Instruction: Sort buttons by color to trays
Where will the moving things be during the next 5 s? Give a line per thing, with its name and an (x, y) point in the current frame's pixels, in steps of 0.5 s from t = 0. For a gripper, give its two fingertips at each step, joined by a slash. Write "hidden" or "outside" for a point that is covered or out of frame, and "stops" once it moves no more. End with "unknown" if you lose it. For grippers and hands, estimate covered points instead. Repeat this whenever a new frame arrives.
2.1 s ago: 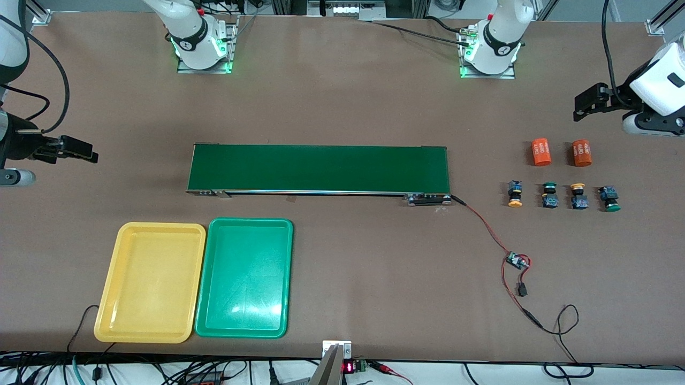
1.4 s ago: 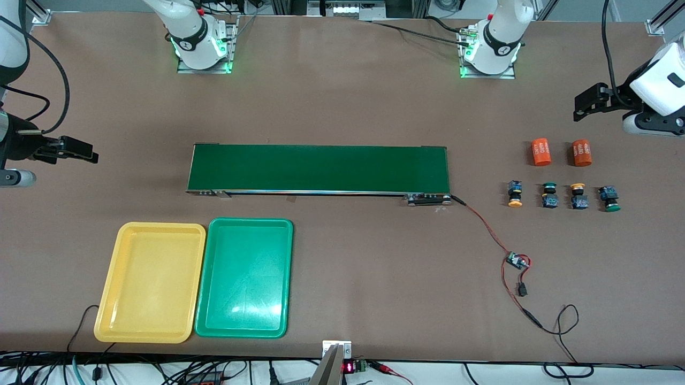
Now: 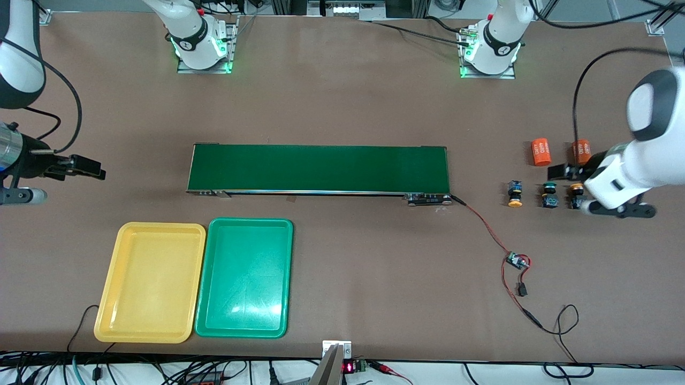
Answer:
yellow push button: (515, 194) (515, 194) (515, 194) (513, 192) (505, 186) hidden hidden (406, 161) (400, 161) (394, 161) (387, 161)
robot's left gripper: (550, 177)/(586, 179) (516, 191)/(546, 193) (502, 187)/(528, 189) (506, 191)/(516, 192) (491, 178)/(502, 180) (417, 151)/(427, 152) (406, 158)/(419, 159) (408, 151)/(437, 154) (473, 171)/(507, 169) (540, 191)/(574, 193) (574, 212)/(605, 216)
robot's right gripper: (66, 177)/(103, 176) (69, 184)/(107, 183) (69, 180)/(106, 179) (67, 176)/(105, 175) (67, 176)/(105, 174) (68, 174)/(106, 172) (70, 173)/(107, 172) (69, 170)/(105, 169) (74, 165)/(110, 163) (83, 158)/(117, 157) (93, 151)/(127, 149)

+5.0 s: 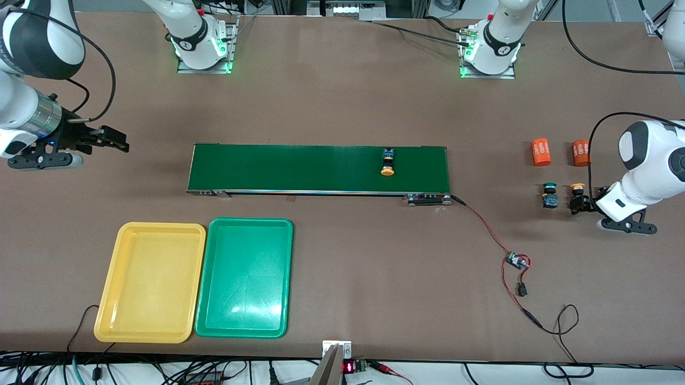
yellow push button: (387, 161) (381, 161) (375, 161) (368, 161) (362, 161) (355, 161) (348, 161) (341, 161) (335, 161) (328, 161) (322, 161)
yellow push button: (579, 196) (579, 196) (579, 195) (568, 189) (521, 178) (445, 167) (419, 165) (413, 165) (408, 165) (401, 165) (395, 165)
robot's left gripper: (574, 212)/(605, 216) (568, 205)/(595, 207) (572, 202)/(583, 204) (568, 196)/(581, 199) (518, 186)/(531, 190) (437, 174)/(450, 177) (413, 173)/(425, 174) (407, 173)/(433, 176) (449, 184)/(481, 183) (522, 192)/(554, 194) (549, 195)/(579, 199)
robot's right gripper: (92, 151)/(126, 149) (111, 148)/(145, 147) (149, 146)/(183, 146) (183, 139)/(216, 139) (188, 140)/(222, 140) (182, 142)/(215, 144) (179, 146)/(212, 147) (183, 151)/(216, 152) (225, 146)/(257, 147) (255, 152)/(285, 150) (267, 151)/(297, 150)

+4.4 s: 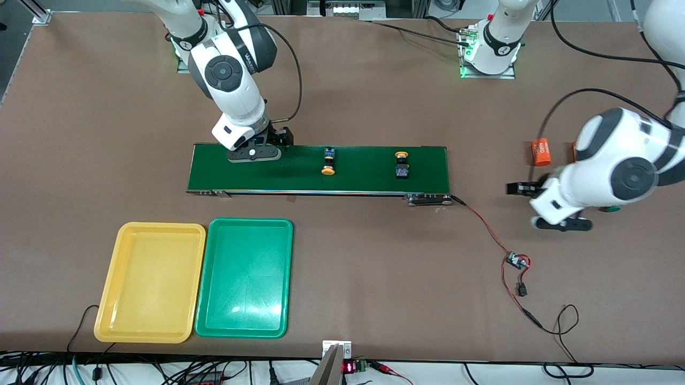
yellow push button: (329, 161) (323, 161) (316, 161) (310, 161) (304, 161) (299, 161) (296, 164) (255, 181) (193, 206) (154, 228) (158, 240)
yellow push button: (401, 165) (396, 165) (390, 165) (384, 165) (378, 165) (372, 165) (366, 165) (360, 164) (354, 164) (347, 164) (341, 164)
green push button: hidden hidden hidden (549, 195) (546, 196) (515, 182) (445, 172) (417, 168) (413, 167) (408, 167) (402, 167)
robot's left gripper: (512, 191)/(545, 192) (549, 194)/(579, 198) (544, 194)/(571, 198) (538, 195)/(561, 199) (538, 199)/(550, 201) (503, 185)/(517, 187) (430, 171)/(443, 171) (412, 170)/(425, 170) (406, 172)/(430, 171) (443, 183)/(475, 180) (509, 195)/(543, 193)
robot's right gripper: (254, 151)/(284, 149) (266, 151)/(296, 150) (270, 153)/(300, 153) (277, 156)/(307, 157) (283, 155)/(311, 156) (288, 159)/(309, 160) (293, 162)/(303, 162) (257, 185)/(268, 185) (172, 213)/(185, 212) (144, 228)/(156, 227) (149, 239)/(160, 238)

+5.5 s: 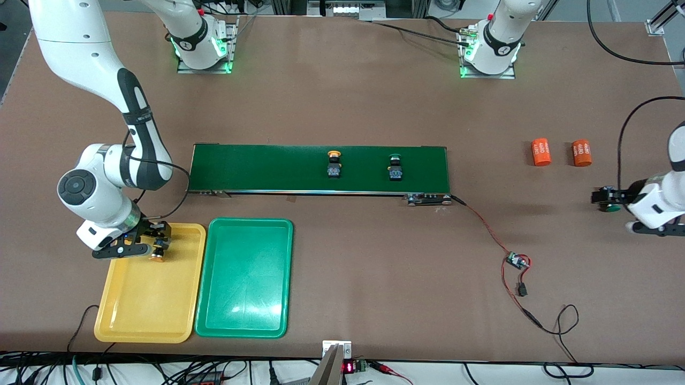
yellow push button: (334, 164) (327, 164) (321, 164) (315, 164) (309, 164) (303, 164) (297, 164) (290, 164) (284, 164) (277, 163) (261, 170)
green push button: (395, 167) (388, 167) (382, 167) (376, 167) (370, 167) (364, 167) (358, 167) (351, 167) (345, 167) (338, 167) (332, 166)
green push button: (610, 199) (610, 199) (610, 199) (600, 202) (590, 206) (571, 208) (488, 199) (424, 187) (408, 178) (405, 175) (401, 174)
robot's left gripper: (595, 200)/(628, 201) (602, 196)/(630, 197) (597, 195)/(617, 196) (597, 196)/(609, 197) (602, 197)/(615, 199) (559, 201)/(573, 204) (483, 194)/(497, 196) (418, 179)/(431, 180) (405, 169)/(417, 169) (400, 172)/(428, 173) (435, 182)/(468, 183)
robot's right gripper: (139, 241)/(164, 239) (153, 219)/(185, 217) (199, 175)/(230, 174) (230, 151)/(261, 151) (255, 150)/(284, 149) (264, 150)/(292, 149) (262, 153)/(291, 151) (263, 155)/(291, 156) (264, 157)/(291, 158) (263, 164)/(280, 165) (254, 178)/(265, 178)

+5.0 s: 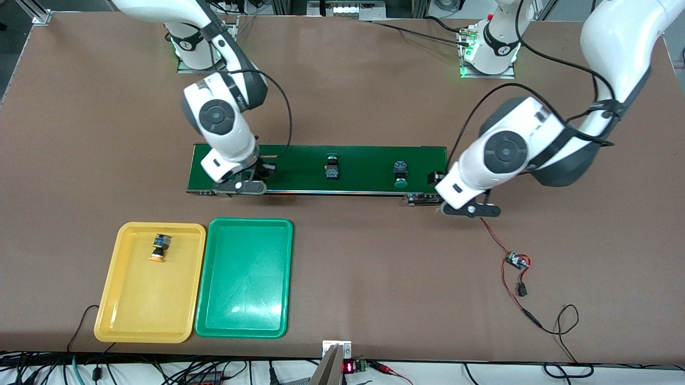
yellow push button: (260, 171) (212, 201) (181, 227) (175, 238) (175, 246) stops
green push button: (332, 166) (326, 166) (319, 166) (313, 166) (306, 166) (299, 166) (292, 166) (286, 166) (280, 166) (274, 166) (268, 167)
green push button: (400, 174) (394, 174) (388, 174) (381, 174) (375, 174) (367, 174) (361, 174) (354, 174) (347, 174) (341, 174) (335, 173)
orange cylinder: hidden hidden (541, 152) (541, 152) (541, 152) (541, 152) (541, 152) (536, 161) (532, 170) hidden (424, 165)
robot's left gripper: (437, 183)/(470, 184) (475, 198)/(509, 200) (509, 205)/(542, 207) (526, 206)/(559, 210) (545, 201)/(576, 205) (532, 160)/(561, 163) (525, 153)/(550, 155) (534, 164)/(549, 165) (502, 180)/(518, 184) (448, 168)/(459, 181) (412, 155)/(416, 170)
robot's right gripper: (253, 179)/(263, 179) (202, 211)/(214, 210) (175, 231)/(187, 230) (173, 242)/(184, 241) (165, 246)/(187, 244) (163, 239)/(195, 233) (186, 188)/(218, 185) (213, 166)/(243, 165) (241, 163)/(270, 164) (254, 168)/(282, 168) (259, 170)/(279, 171)

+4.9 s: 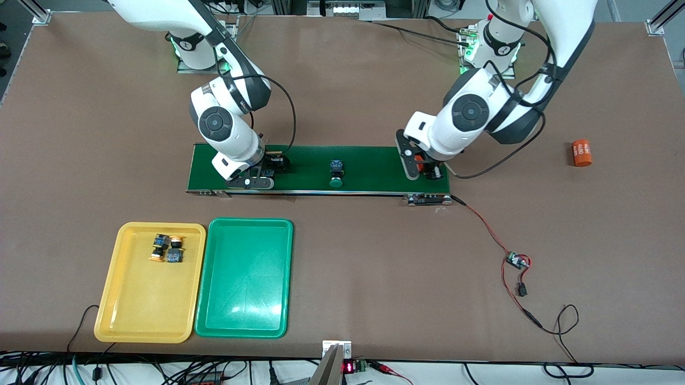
green push button: (270, 166) (264, 170) (252, 193) (240, 218) (228, 242) stops
green push button: (336, 173) (330, 173) (324, 173) (318, 173) (311, 173) (304, 173) (298, 173) (292, 173) (285, 173) (279, 173) (273, 173)
orange cylinder: (426, 165) (420, 167) (414, 166) (407, 165) (401, 164) (395, 164) (389, 164) (383, 164) (376, 164) (371, 163) (364, 163)
orange cylinder: (581, 153) (581, 153) hidden hidden hidden (581, 153) (581, 153) (581, 153) (576, 159) hidden (461, 167)
robot's left gripper: (417, 156)/(421, 171) (414, 157)/(415, 173) (424, 150)/(427, 178) (477, 151)/(497, 178) (535, 154)/(566, 169) (571, 152)/(601, 156) (575, 150)/(603, 155) (571, 150)/(588, 155) (571, 152)/(584, 157) (541, 167)/(553, 176) (483, 166)/(491, 180)
robot's right gripper: (257, 169)/(282, 170) (257, 174)/(269, 174) (230, 196)/(243, 195) (214, 237)/(227, 235) (218, 246)/(231, 244) (205, 250)/(235, 246) (189, 222)/(221, 220) (203, 180)/(235, 178) (228, 160)/(259, 159) (249, 161)/(278, 161) (255, 166)/(283, 166)

